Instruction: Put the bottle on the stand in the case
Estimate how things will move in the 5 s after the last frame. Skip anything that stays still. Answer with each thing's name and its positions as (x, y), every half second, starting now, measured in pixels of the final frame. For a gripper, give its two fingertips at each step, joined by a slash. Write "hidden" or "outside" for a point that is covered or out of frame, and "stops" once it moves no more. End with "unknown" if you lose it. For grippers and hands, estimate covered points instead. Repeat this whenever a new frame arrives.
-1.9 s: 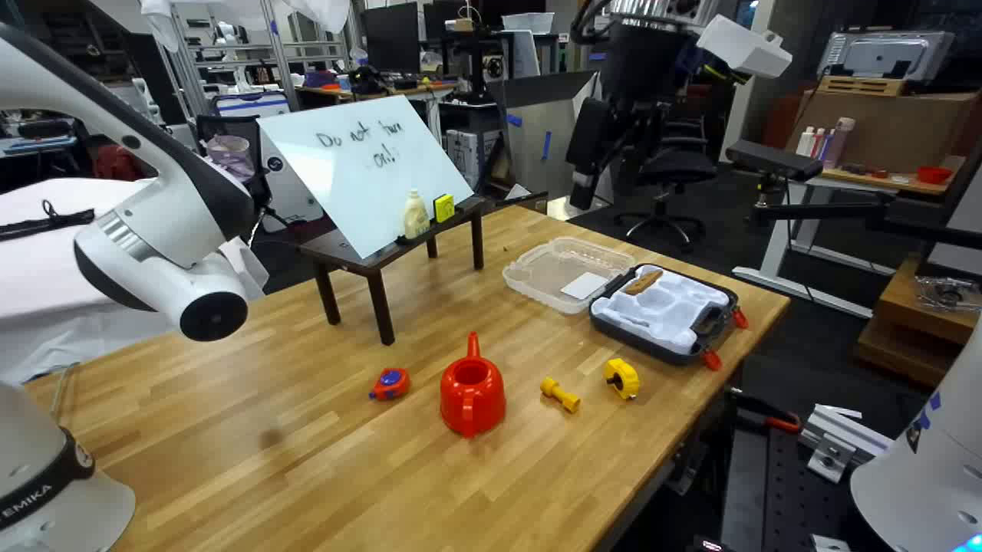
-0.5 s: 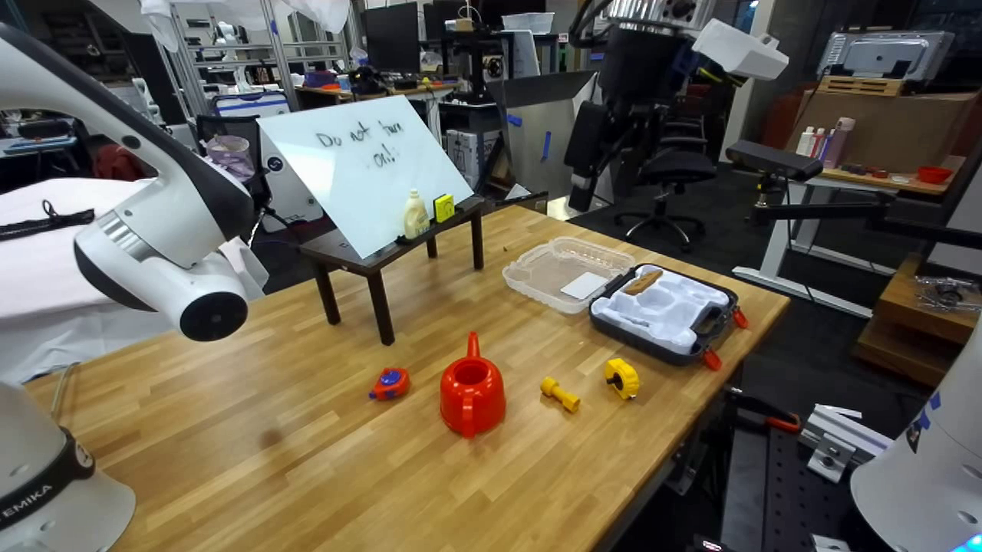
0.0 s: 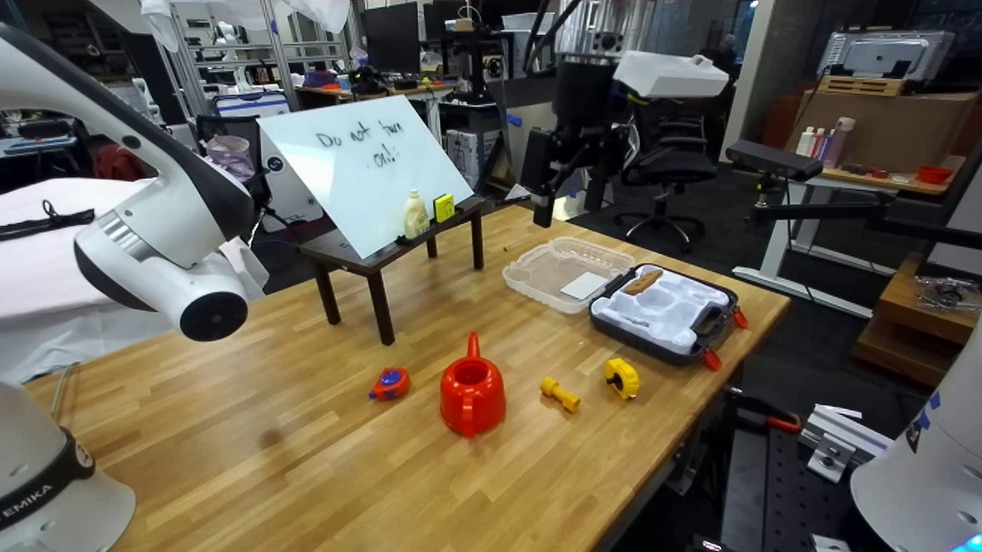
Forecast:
gripper: (588, 209)/(544, 223) (586, 210)/(542, 224) (586, 210)/(542, 224) (563, 200)/(509, 207) (530, 203)/(471, 202) (527, 201)/(467, 200) (522, 210)/(462, 209) (488, 214)/(433, 205) (478, 213)/(428, 202) (477, 212)/(427, 201) (451, 190)/(405, 172)

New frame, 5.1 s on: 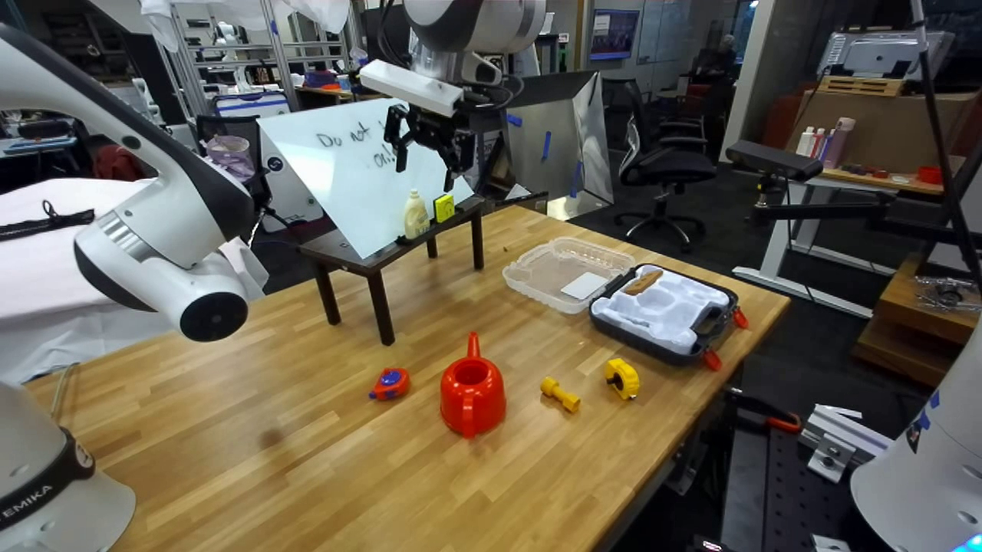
pale yellow bottle: (416, 216) (416, 216) (416, 216) (416, 216) (416, 216) (413, 209) (411, 201) (419, 180) (466, 172) (531, 192) (554, 205)
gripper: (446, 188)/(402, 170) (436, 192)/(397, 174) (437, 200)/(401, 182) (437, 206)/(402, 189) (432, 210)/(402, 196) (423, 213)/(410, 207) (417, 204)/(406, 199) (424, 179)/(413, 172) (472, 168)/(462, 162) (536, 189)/(527, 183) (564, 208)/(557, 201)

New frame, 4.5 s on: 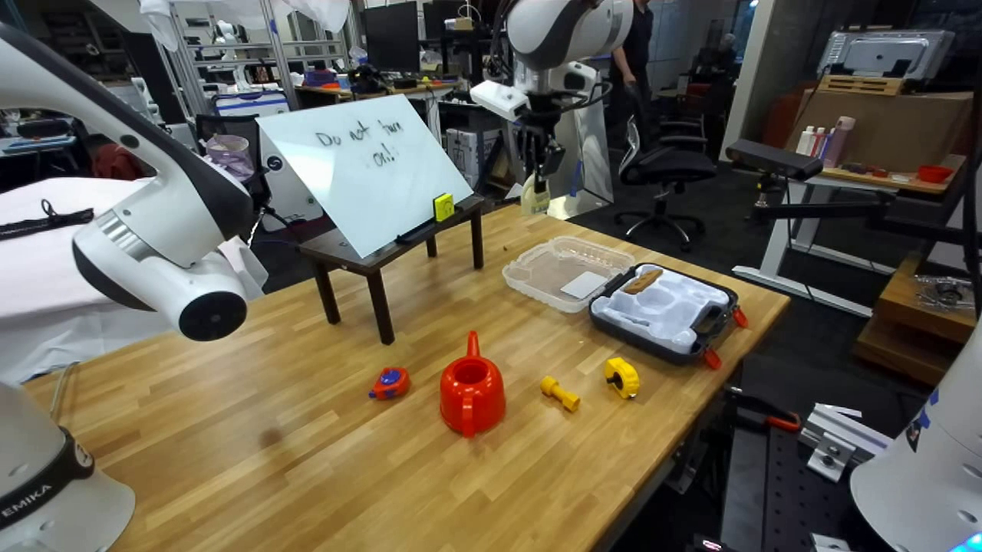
pale yellow bottle: (535, 193) (555, 206) (574, 219) (579, 222) (611, 238) (645, 256) (657, 269) (657, 271) (657, 273) (649, 292) (652, 296)
gripper: (539, 191)/(531, 185) (565, 209)/(558, 202) (578, 220)/(573, 213) (579, 219)/(574, 212) (612, 236)/(611, 230) (647, 256)/(648, 251) (657, 268)/(659, 263) (657, 269)/(658, 265) (657, 271)/(657, 267) (647, 292)/(648, 288) (651, 294)/(653, 290)

